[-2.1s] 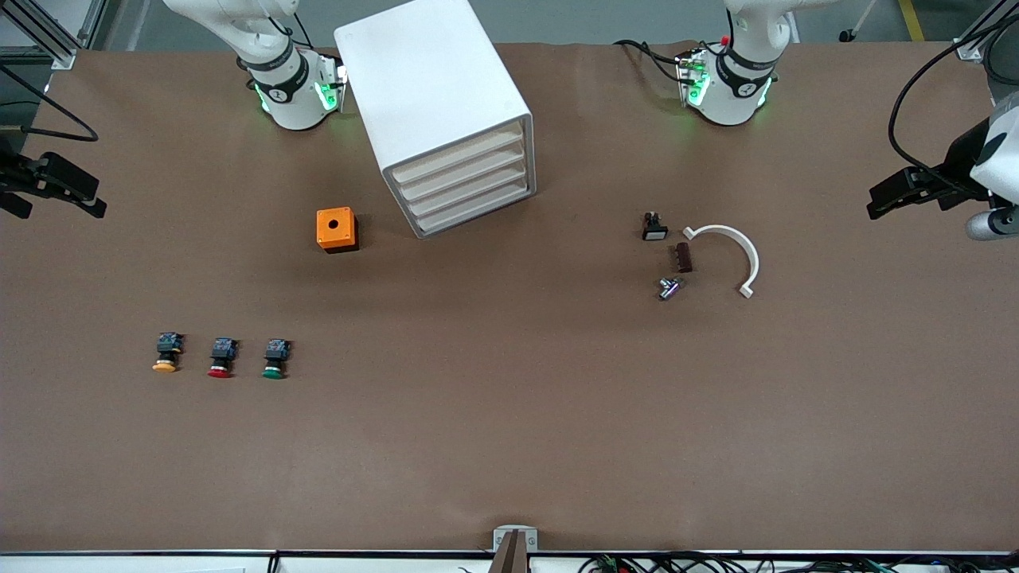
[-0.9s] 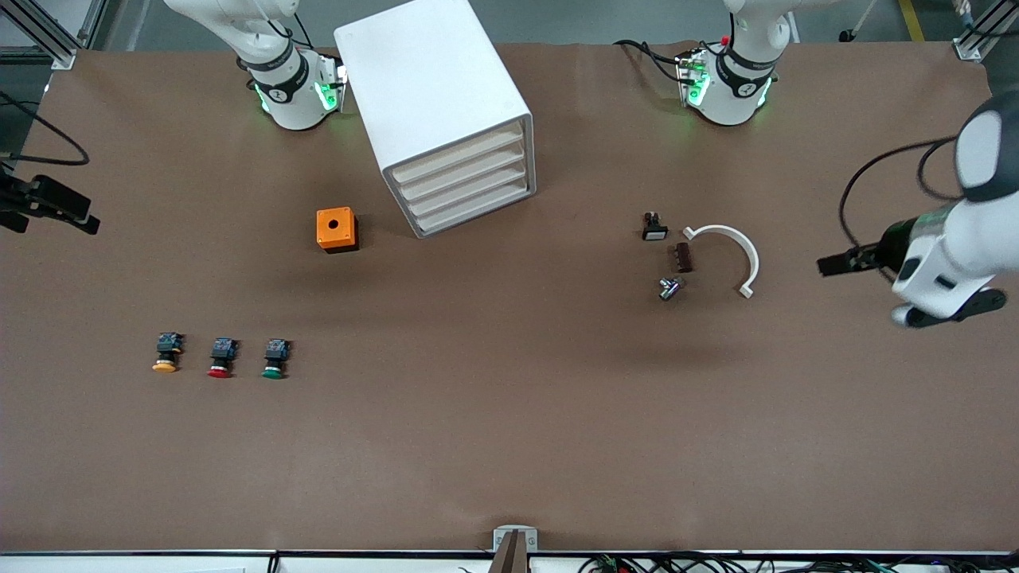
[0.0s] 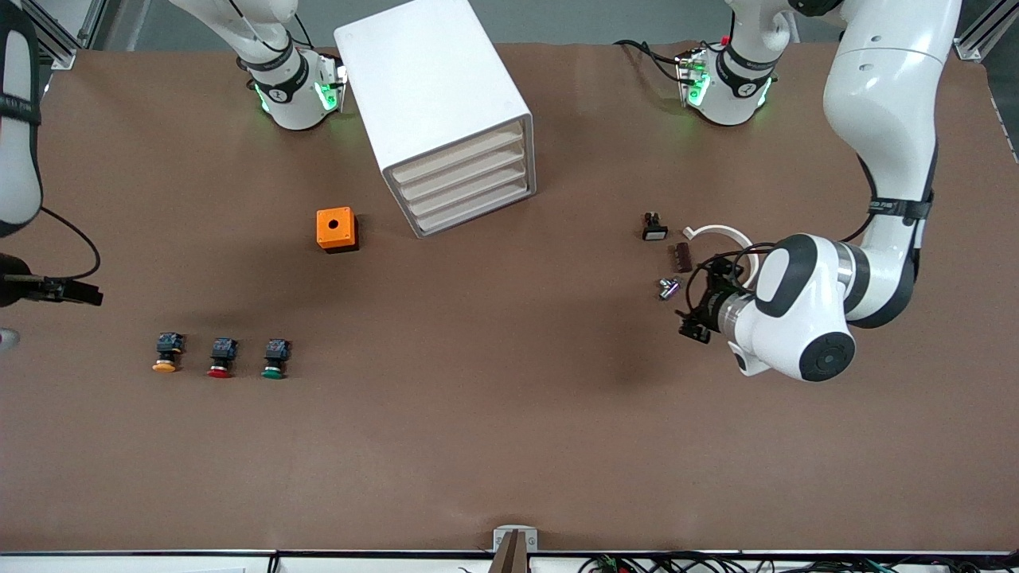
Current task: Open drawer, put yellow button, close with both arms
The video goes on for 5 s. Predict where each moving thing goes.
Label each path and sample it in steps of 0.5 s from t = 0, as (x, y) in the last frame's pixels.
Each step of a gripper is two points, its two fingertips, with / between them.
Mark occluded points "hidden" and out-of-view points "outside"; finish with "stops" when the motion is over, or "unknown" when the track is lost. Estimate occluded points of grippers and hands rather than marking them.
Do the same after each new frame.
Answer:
yellow push button: (167, 352) (167, 352) (167, 352) (167, 352) (167, 352) (168, 352) (165, 350) (155, 343) (146, 317) (201, 274) (301, 234)
white cabinet drawer: (433, 96) (433, 96) (433, 96) (433, 96) (433, 96) (434, 99) (446, 122) (472, 173) (479, 193) stops
robot's left gripper: (680, 310)/(700, 268) (590, 270)/(596, 229) (519, 220)/(518, 192) (494, 188)/(489, 161) (477, 168)/(472, 144) (468, 153)/(466, 144) (479, 173)/(478, 168) (506, 220)/(505, 215) (524, 252)/(523, 228) (599, 307)/(603, 262) (703, 337)/(726, 294)
robot's right gripper: (38, 291)/(95, 296) (82, 331)/(131, 333) (111, 352)/(157, 353) (138, 342)/(180, 343) (147, 343)/(188, 344) (157, 344)/(184, 344) (161, 344)/(179, 344) (147, 335)/(167, 335) (130, 309)/(152, 311) (185, 249)/(210, 257) (320, 202)/(342, 214)

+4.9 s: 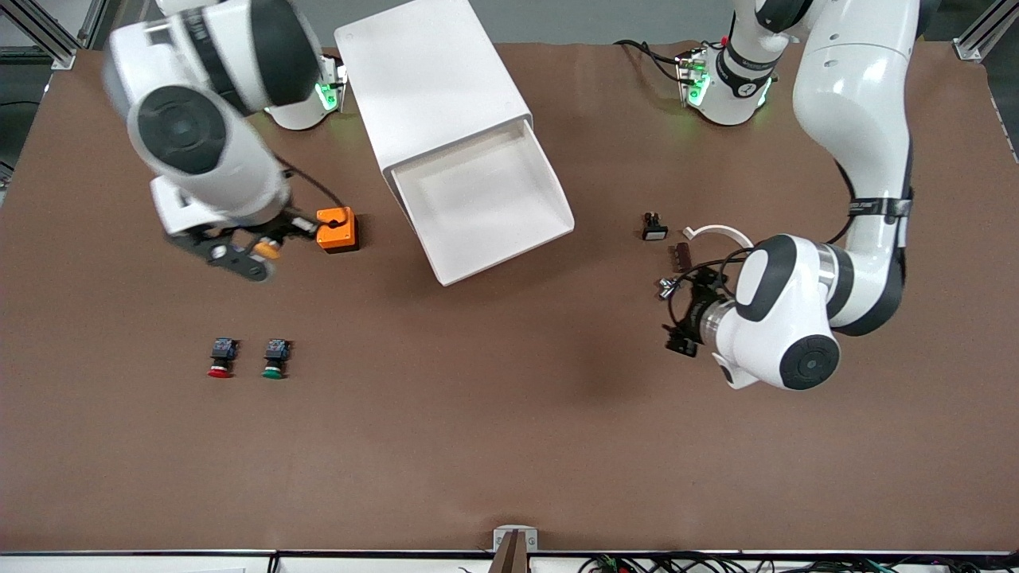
yellow push button: (272, 242) (373, 215) (453, 218) (478, 231) (484, 231) (487, 231) (483, 224) (478, 214) (472, 204) (452, 161) hidden
white cabinet drawer: (481, 201) (481, 201) (481, 201) (481, 201) (481, 201) (481, 201) (476, 193) (470, 183) (463, 172) (443, 124) (436, 104)
robot's left gripper: (669, 325)/(687, 281) (739, 356)/(767, 316) (740, 358)/(776, 327) (737, 356)/(776, 328) (699, 352)/(741, 330) (671, 344)/(717, 330) (626, 316)/(674, 306) (555, 283)/(601, 269) (497, 236)/(542, 223) (463, 193)/(506, 180) (450, 183)/(491, 169)
robot's right gripper: (276, 216)/(299, 228) (382, 194)/(401, 209) (463, 202)/(476, 220) (486, 218)/(497, 236) (491, 215)/(501, 233) (491, 210)/(505, 233) (461, 170)/(487, 213) (374, 129)/(412, 171) (238, 122)/(290, 150) (127, 147)/(183, 159) (68, 178)/(129, 183)

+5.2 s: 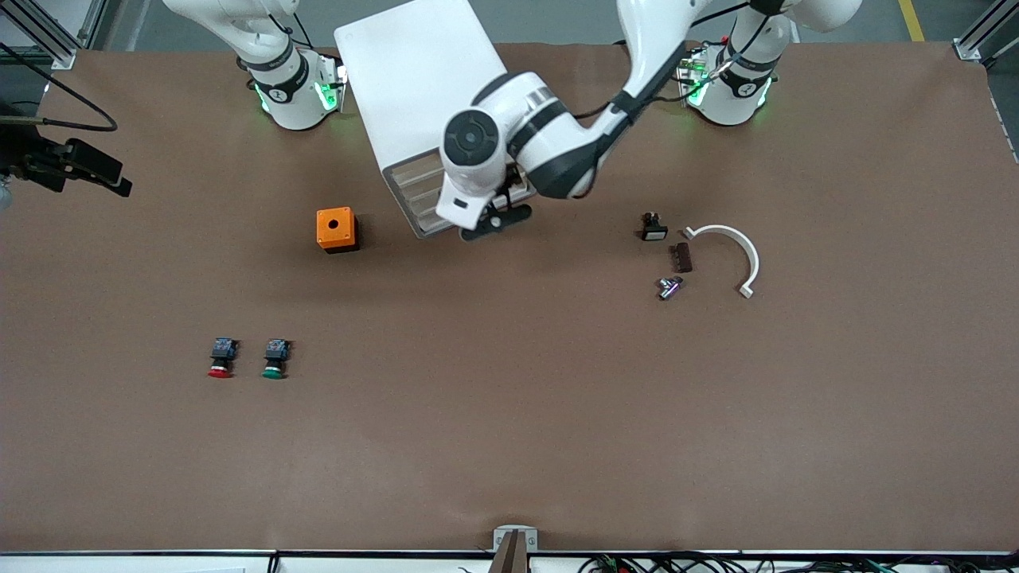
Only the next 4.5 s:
robot's left gripper: (460, 204)/(502, 188) (564, 297)/(609, 277) (699, 318)/(752, 305) (806, 299)/(870, 291) (843, 252)/(913, 244) (860, 202)/(929, 190) (869, 191)/(936, 178) (868, 203)/(935, 191) (847, 238)/(912, 228) (857, 241)/(922, 230)
robot's right gripper: (65, 183)/(126, 188) (50, 193)/(116, 191) (45, 196)/(111, 195) (31, 195)/(99, 194) stops

